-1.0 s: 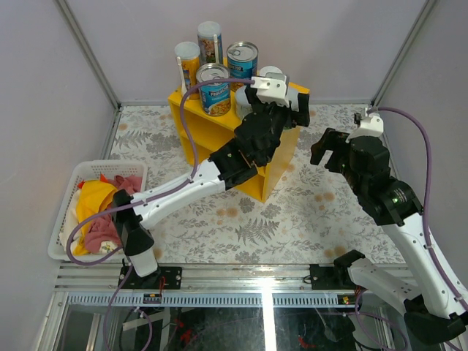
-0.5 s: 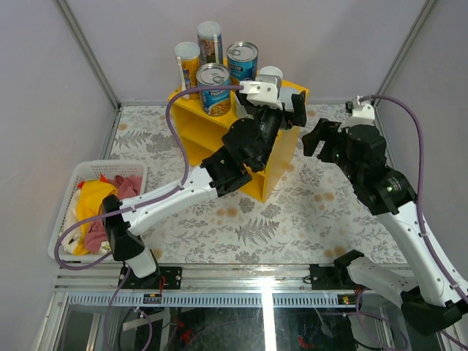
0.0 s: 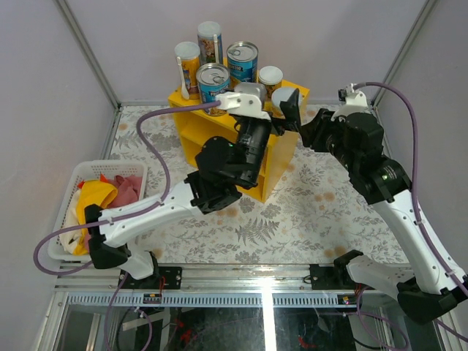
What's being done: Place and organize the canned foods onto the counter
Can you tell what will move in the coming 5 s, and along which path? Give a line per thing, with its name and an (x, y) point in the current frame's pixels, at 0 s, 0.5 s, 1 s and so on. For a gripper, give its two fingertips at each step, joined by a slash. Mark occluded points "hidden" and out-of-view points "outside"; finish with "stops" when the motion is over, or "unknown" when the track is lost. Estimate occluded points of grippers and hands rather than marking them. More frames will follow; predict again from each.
robot's left gripper: (255, 84)/(293, 87) (213, 79)/(250, 76) (204, 83)/(239, 79) (205, 81)/(240, 77) (161, 93)/(196, 84) (163, 118)/(195, 109) (161, 161)/(189, 153) (148, 183)/(174, 173) (141, 189)/(167, 178) stops
robot's right gripper: (300, 127)/(311, 128) (294, 120)/(304, 120) (291, 118)/(300, 118) (293, 116)/(303, 116) (295, 120)/(307, 120) (291, 127)/(306, 126) (301, 154)/(330, 157) (328, 163)/(357, 173) (334, 165)/(363, 176) stops

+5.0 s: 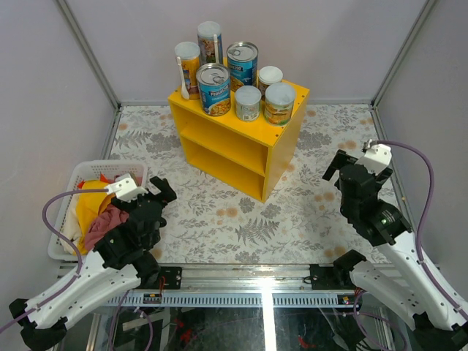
robot's right gripper: (335, 163)/(364, 174) (336, 163)/(365, 174) (334, 163)/(363, 173) (332, 163)/(361, 173) (331, 163)/(360, 172) (329, 163)/(358, 172) (326, 168)/(355, 175) (325, 167)/(353, 174) (324, 167)/(353, 174) (315, 166)/(343, 173) (320, 168)/(348, 177)

